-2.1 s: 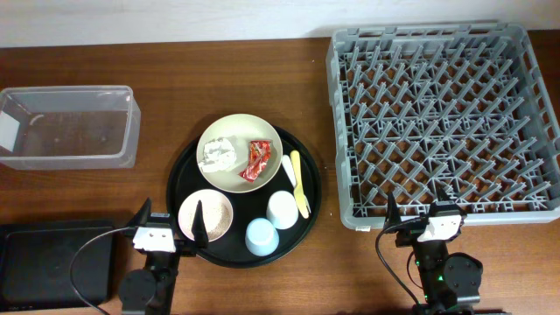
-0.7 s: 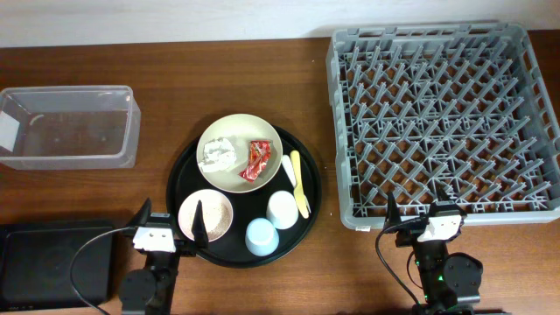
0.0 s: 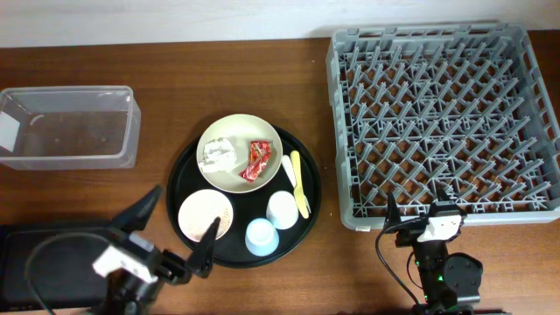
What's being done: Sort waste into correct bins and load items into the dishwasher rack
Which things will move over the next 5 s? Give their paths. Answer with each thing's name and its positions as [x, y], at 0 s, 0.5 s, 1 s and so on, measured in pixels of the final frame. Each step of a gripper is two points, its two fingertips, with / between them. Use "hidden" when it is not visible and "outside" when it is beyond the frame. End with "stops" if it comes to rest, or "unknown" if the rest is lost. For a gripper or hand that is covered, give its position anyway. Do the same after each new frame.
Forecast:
crumpled white napkin: [218, 155] [218, 155] [218, 155] [218, 155] [218, 155] hidden [86, 143] stops
left gripper: [159, 186]/[218, 219] [212, 132]/[223, 157] [221, 137]/[220, 156] [228, 144]/[226, 163] [214, 126]/[212, 137] [154, 97]/[146, 114] [89, 114]/[70, 138] [189, 104]/[193, 132] [268, 138]/[262, 164] [263, 147]/[258, 167] [260, 157]/[256, 169]

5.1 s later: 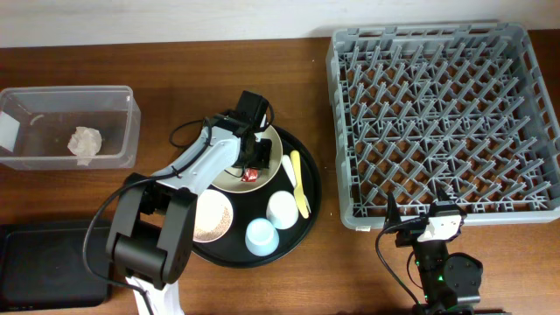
red wrapper: [256, 160] [155, 122] [101, 133] hidden hidden [114, 139] stops
left gripper: [260, 158]/[255, 169] [162, 114]/[156, 123] [111, 117]/[106, 133] [143, 112]/[153, 141] [194, 158]/[191, 187] [235, 190]/[229, 216] [230, 202]/[251, 212] [227, 207]/[261, 210] [224, 210]/[257, 212] [222, 213]/[254, 215] [224, 214]/[244, 216]

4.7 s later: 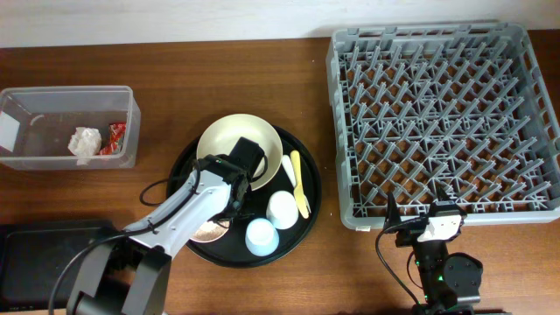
small pink bowl: [206, 215] [206, 215] [203, 216] [102, 214] [47, 227] [43, 237] [43, 238] [39, 234] [47, 224] [87, 218] [145, 216]
white rice: [207, 218] [207, 218] [205, 218] [104, 217] [47, 231] [51, 259] [63, 273] stops
left gripper: [222, 214]/[253, 216] [225, 214]/[239, 216] [225, 214]/[235, 217] [119, 201]/[128, 203] [49, 208]/[57, 206] [34, 228]/[43, 221] [34, 240]/[43, 233] [35, 241]/[44, 235] [40, 232]/[50, 226] [83, 227]/[93, 223] [151, 227]/[161, 226]

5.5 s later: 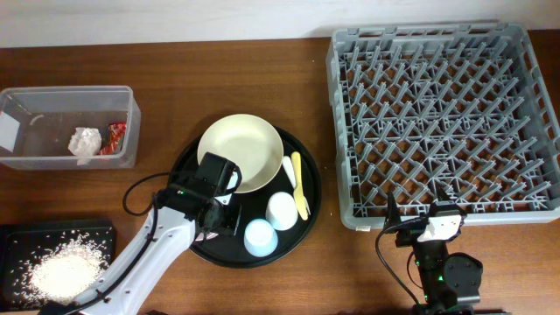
large cream bowl: [240, 153] [240, 153] [240, 153] [240, 153] [240, 153] [240, 153] [240, 153] [241, 153] [241, 151] [236, 136] [230, 120]
left gripper: [219, 227]/[229, 230] [208, 133]/[209, 164] [125, 124]/[139, 156] stops
right gripper: [390, 193]/[441, 190] [390, 193]/[441, 190] [390, 193]/[441, 190] [408, 185]/[468, 175] [387, 175]/[413, 159] [303, 161]/[323, 148] [265, 153]/[290, 145] [272, 151]/[287, 145] [274, 144]/[284, 139] [271, 131]/[282, 127] [269, 119]/[280, 114]

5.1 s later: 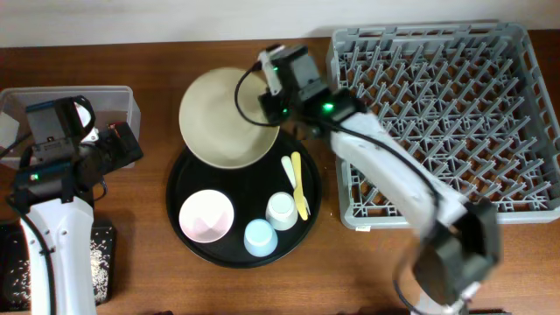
large cream bowl: [229, 117] [422, 72] [477, 58] [423, 74] [381, 103] [380, 101] stops
right gripper: [269, 116]/[279, 112] [434, 64]/[443, 61] [477, 42]/[486, 36] [408, 60]/[416, 54] [446, 94]/[452, 65] outside outside [278, 140]/[302, 128] [240, 174]/[267, 163] [215, 199]/[244, 190] [216, 200]/[244, 192]

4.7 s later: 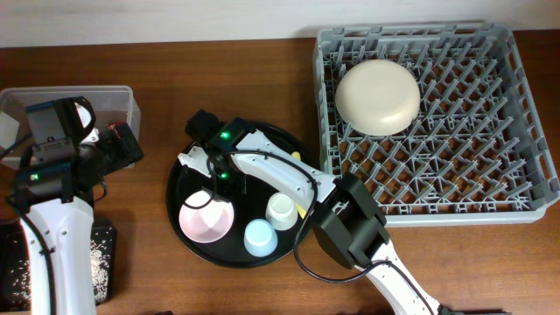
small pink bowl: [207, 216] [207, 216] [203, 212] [409, 122] [534, 68] [510, 74] [487, 78] hidden [450, 88] stops
right gripper: [215, 200]/[243, 192] [216, 200]/[244, 192] [217, 199]/[233, 192] outside outside [503, 77]/[511, 70] [489, 79]/[498, 72] [451, 85]/[469, 70] [339, 155]/[363, 142] [269, 209]/[296, 207] [261, 219]/[291, 222]

